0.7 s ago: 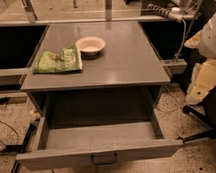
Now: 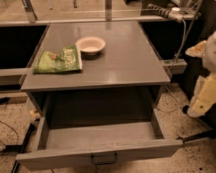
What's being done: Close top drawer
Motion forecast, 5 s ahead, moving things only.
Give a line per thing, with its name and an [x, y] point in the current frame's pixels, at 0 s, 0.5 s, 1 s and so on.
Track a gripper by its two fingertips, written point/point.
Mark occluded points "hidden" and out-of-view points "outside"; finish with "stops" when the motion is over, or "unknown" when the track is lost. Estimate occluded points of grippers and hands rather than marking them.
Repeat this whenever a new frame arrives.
gray drawer with black handle: [101, 127] [101, 127] [101, 127] [101, 127] [101, 127] [101, 127] [101, 127] [101, 127] [101, 127] [100, 125] [100, 118]
robot gripper with yellow fingers: [186, 52]/[192, 115] [184, 89]/[186, 134] [181, 126]/[180, 153] [177, 135]/[177, 141] [173, 139]/[173, 143] [156, 149]/[157, 152] [150, 152]/[150, 155] [147, 154]/[147, 157] [147, 154]/[147, 157] [147, 150]/[149, 161] [147, 137]/[153, 172]

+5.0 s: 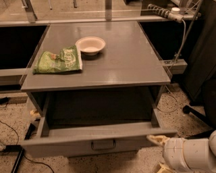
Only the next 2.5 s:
gray drawer with black handle: [100, 118] [100, 113] [99, 108] [99, 104] [98, 99] [98, 94]
robot gripper with yellow fingers: [147, 137]/[153, 172] [140, 130]/[144, 153] [134, 122]/[135, 134] [130, 116]/[130, 120] [132, 113]/[131, 117] [134, 110]/[133, 113]

